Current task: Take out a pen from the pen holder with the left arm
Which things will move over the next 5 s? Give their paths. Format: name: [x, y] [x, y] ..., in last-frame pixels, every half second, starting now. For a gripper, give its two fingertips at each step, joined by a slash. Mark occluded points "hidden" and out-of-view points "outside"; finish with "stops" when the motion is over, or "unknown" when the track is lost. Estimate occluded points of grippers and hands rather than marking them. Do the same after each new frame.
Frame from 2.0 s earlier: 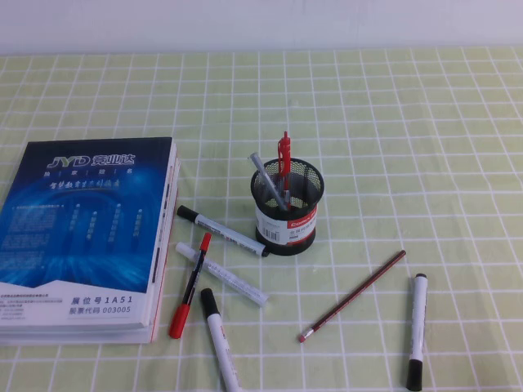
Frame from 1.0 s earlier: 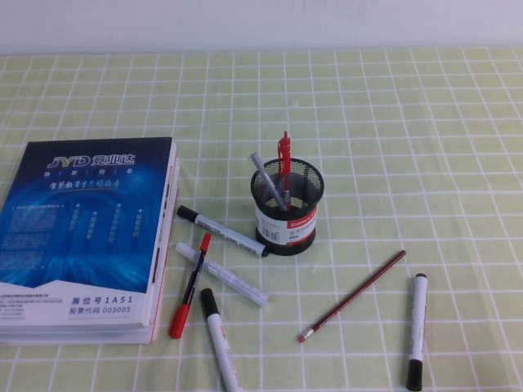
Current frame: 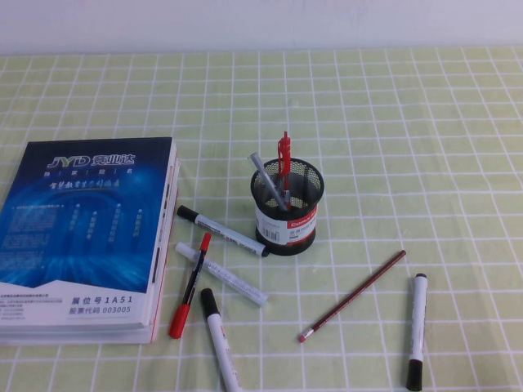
robot's left gripper: outside outside outside outside outside outside outside [133, 187]/[133, 187] [227, 182]/[227, 182] [236, 161]/[237, 161] [242, 143]/[258, 149]

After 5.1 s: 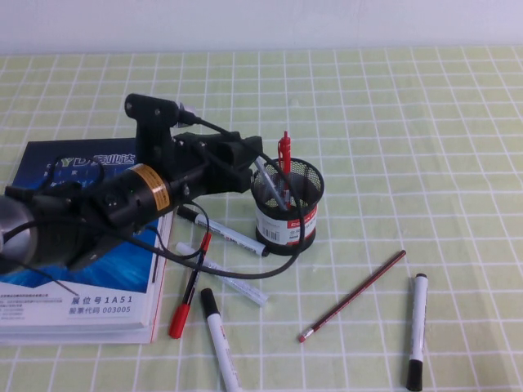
grey pen: [275, 191] [275, 193] [272, 190] [283, 189] [334, 213] [324, 233] [337, 225] stops
red click pen: [286, 178] [283, 177] [277, 174] [275, 172] hidden [275, 172] hidden hidden [275, 172] stops
robot's left gripper: [240, 141]/[257, 146] [249, 157]/[264, 159] [258, 148]/[261, 148] [318, 72]/[323, 74] [339, 160]/[344, 162] [329, 175]/[343, 183] [334, 169]/[342, 173] [312, 141]/[312, 141] [183, 245]/[184, 245] [117, 262]/[117, 262] [113, 263]/[113, 263]

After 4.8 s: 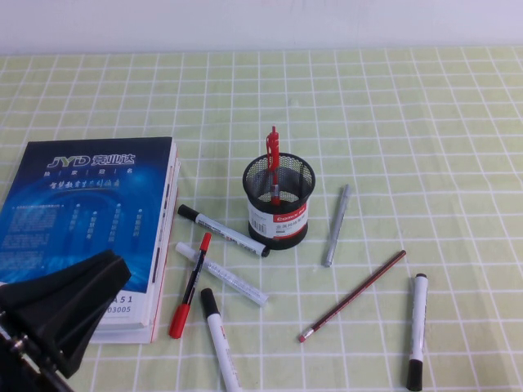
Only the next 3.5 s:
robot's left gripper: [116, 262]/[117, 262] [10, 259]/[11, 259] outside outside outside outside stops

